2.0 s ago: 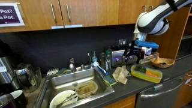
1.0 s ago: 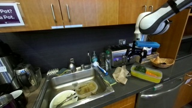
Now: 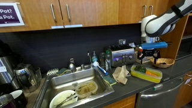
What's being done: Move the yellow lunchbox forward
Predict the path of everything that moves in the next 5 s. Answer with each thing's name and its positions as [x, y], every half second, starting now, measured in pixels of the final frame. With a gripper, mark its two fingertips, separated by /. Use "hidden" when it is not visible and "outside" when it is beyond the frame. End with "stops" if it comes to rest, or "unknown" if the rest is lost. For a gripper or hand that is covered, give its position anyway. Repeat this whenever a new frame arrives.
gripper: [154, 63]/[142, 64] [157, 65]/[144, 65] [156, 67]/[145, 70] [155, 68]/[147, 72] [153, 66]/[151, 71] [152, 65]/[153, 70] [152, 65]/[153, 70] [148, 68]/[150, 72] [146, 71]/[148, 75] [146, 72]/[147, 77] [147, 73]/[148, 78]

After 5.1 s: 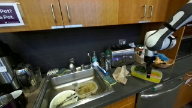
yellow lunchbox: [146, 74] [146, 74] [145, 74] [144, 75] [144, 74] [143, 73] [143, 70] [144, 71] [146, 73] [149, 73] [151, 72]
green toy watermelon: [140, 70] [140, 70] [139, 70] [138, 71] [137, 70] [137, 69] [137, 67] [139, 68] [142, 70] [146, 71] [150, 71]
orange toy carrot: [151, 74] [151, 74] [150, 74] [149, 74] [148, 74] [147, 72] [146, 70] [148, 70] [150, 71] [152, 70] [154, 69]
gripper: [148, 74]/[148, 78] [147, 74]/[148, 78] [147, 76]/[147, 77] [147, 77]/[147, 77] [146, 76]/[146, 76] [145, 73]/[145, 74] [145, 71]/[145, 71] [146, 71]/[146, 72] [152, 73]/[153, 73] [160, 71]/[161, 71] [160, 70]/[161, 70]

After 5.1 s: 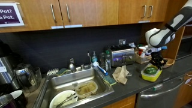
yellow lunchbox: [152, 72] [148, 72] [144, 71] [142, 71] [142, 71] [140, 70] [138, 70] [136, 69] stops
green toy watermelon: [151, 71] [147, 71] [142, 70] [140, 69] [140, 70] [138, 69] [135, 68] [133, 67] [131, 67] stops
orange toy carrot: [154, 69] [151, 69] [147, 68] [145, 68] [145, 68] [144, 67] [142, 67] [140, 67] stops
gripper: [159, 70]/[160, 70] [156, 70]/[157, 70] [152, 70]/[152, 70] [149, 70]/[150, 70] [149, 70]/[150, 70] [148, 70]/[149, 70] [144, 69]/[145, 69] [141, 68]/[141, 69] stops

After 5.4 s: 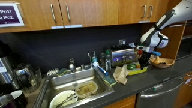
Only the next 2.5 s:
gripper: [141, 69]/[142, 69] [141, 69]/[142, 69] [141, 69]/[142, 69] [140, 68]/[143, 70] [139, 67]/[145, 70] [140, 65]/[147, 70]

